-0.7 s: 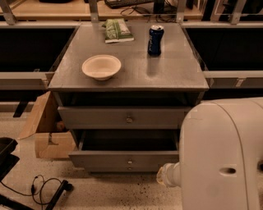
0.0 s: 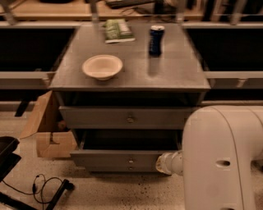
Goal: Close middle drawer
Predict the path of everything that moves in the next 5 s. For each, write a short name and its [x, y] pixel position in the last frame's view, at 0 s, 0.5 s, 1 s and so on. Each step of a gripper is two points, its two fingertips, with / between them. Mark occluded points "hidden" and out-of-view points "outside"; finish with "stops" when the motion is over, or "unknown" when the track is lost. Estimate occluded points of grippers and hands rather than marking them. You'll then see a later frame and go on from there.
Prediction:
gray drawer with round knob: [130, 149] [129, 149] [129, 149] [129, 148] [129, 148] [129, 148] [129, 148] [129, 148] [129, 148] [129, 144] [129, 144]
robot gripper: [157, 164]/[157, 167] [156, 164]/[156, 167] [153, 165]/[153, 169] [151, 164]/[151, 168] [150, 164]/[150, 168] [149, 165]/[150, 168] [148, 165]/[148, 169] [147, 165]/[149, 170] [147, 164]/[150, 176] [146, 154]/[156, 186] [145, 153]/[156, 188]

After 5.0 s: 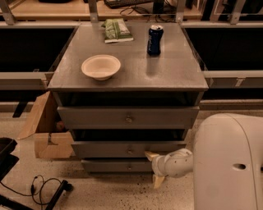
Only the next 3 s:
robot gripper: [145, 153]/[156, 188] [144, 155]/[151, 179] [143, 157]/[146, 169] [142, 158]/[142, 161] [140, 154]/[140, 157] [140, 155]/[140, 158] [142, 158]/[142, 162]

